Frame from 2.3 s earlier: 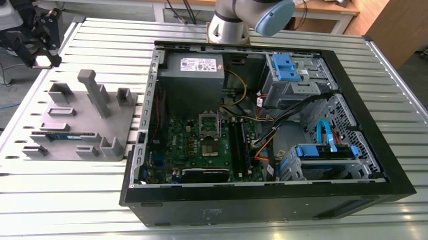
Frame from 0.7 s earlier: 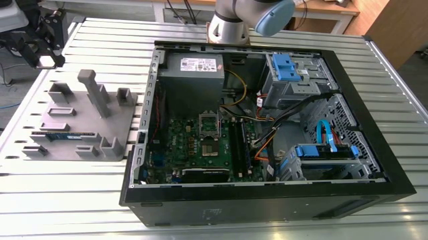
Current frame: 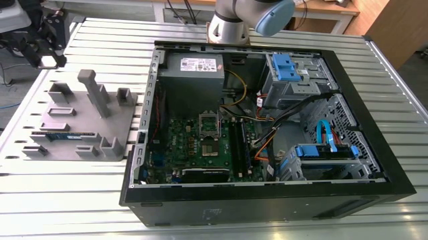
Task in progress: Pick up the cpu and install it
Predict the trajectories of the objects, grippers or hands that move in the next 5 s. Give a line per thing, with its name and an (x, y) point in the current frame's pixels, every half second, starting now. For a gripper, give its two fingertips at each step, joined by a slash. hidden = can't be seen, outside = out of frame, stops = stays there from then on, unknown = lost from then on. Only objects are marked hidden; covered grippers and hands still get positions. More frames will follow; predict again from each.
square silver CPU chip: (48, 62) (49, 62) (51, 62) (52, 62) (53, 62) (54, 63) (56, 63) (58, 63) (61, 63) stops
gripper: (65, 69)/(44, 70) (66, 69)/(45, 70) (67, 69)/(46, 70) (68, 69)/(47, 70) (70, 69)/(48, 70) (71, 69)/(50, 70) (73, 69)/(51, 70) (75, 70)/(53, 70) (77, 70)/(56, 70) stops

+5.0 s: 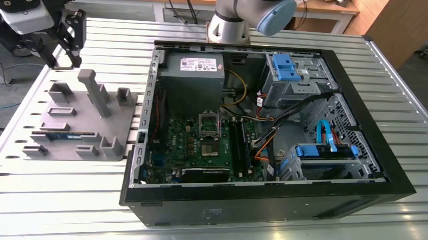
square silver CPU chip: (64, 63) (64, 63) (65, 63) (68, 63) (71, 63) (74, 63) (79, 63) (86, 63) (93, 63) (100, 63) (108, 63)
gripper: (80, 70)/(59, 70) (80, 69)/(58, 70) (80, 69)/(58, 70) (81, 69)/(59, 70) (83, 69)/(62, 70) (88, 69)/(67, 70) (94, 69)/(73, 70) (101, 69)/(80, 70) (108, 69)/(88, 70) (115, 69)/(95, 70) (123, 70)/(102, 70)

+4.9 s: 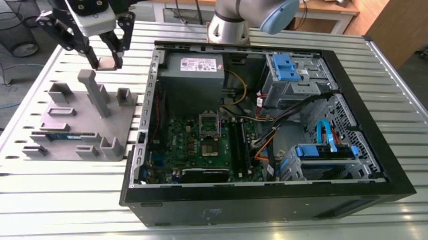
square silver CPU chip: (106, 63) (114, 64) (122, 64) (129, 65) (137, 65) (145, 65) (153, 65) (162, 65) (171, 66) (179, 66) (186, 67)
gripper: (121, 70)/(101, 70) (129, 70)/(108, 70) (136, 70)/(115, 70) (143, 70)/(123, 71) (151, 70)/(131, 71) (159, 70)/(139, 71) (166, 70)/(147, 71) (174, 70)/(155, 71) (182, 71)/(163, 71) (190, 71)/(171, 71) (198, 71)/(178, 71)

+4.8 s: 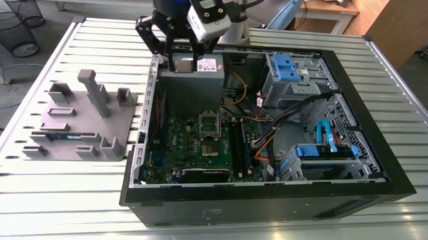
square silver CPU chip: (183, 67) (190, 67) (197, 67) (203, 67) (209, 67) (215, 68) (219, 68) (219, 69) (219, 72) (219, 76) (219, 81)
gripper: (195, 71)/(175, 71) (202, 71)/(183, 72) (209, 71)/(190, 72) (216, 71)/(197, 72) (223, 71)/(204, 72) (229, 71)/(210, 72) (229, 71)/(210, 72) (229, 73)/(210, 73) (229, 76)/(210, 76) (229, 80)/(210, 80) (230, 85)/(210, 85)

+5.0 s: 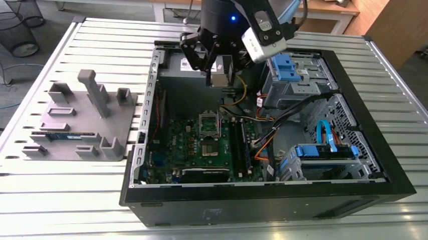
square silver CPU chip: (219, 81) (219, 85) (219, 90) (219, 95) (219, 99) (218, 104) (218, 107) (218, 110) stops
gripper: (230, 85)/(210, 85) (230, 90)/(210, 90) (230, 94)/(210, 95) (230, 99)/(210, 100) (230, 103)/(210, 104) (229, 107)/(210, 108) (229, 111)/(210, 112) (229, 113)/(210, 114) stops

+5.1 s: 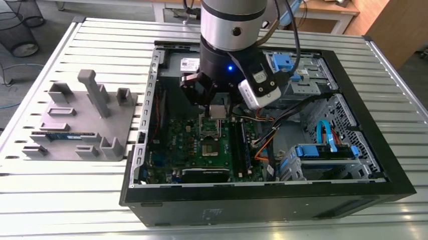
square silver CPU chip: (218, 111) (218, 113) (217, 115) (217, 117) (215, 119) (214, 121) stops
gripper: (228, 115)/(210, 116) (228, 116)/(210, 117) (228, 119)/(210, 120) (227, 120)/(209, 121) (226, 123)/(208, 124) (225, 125)/(207, 126) stops

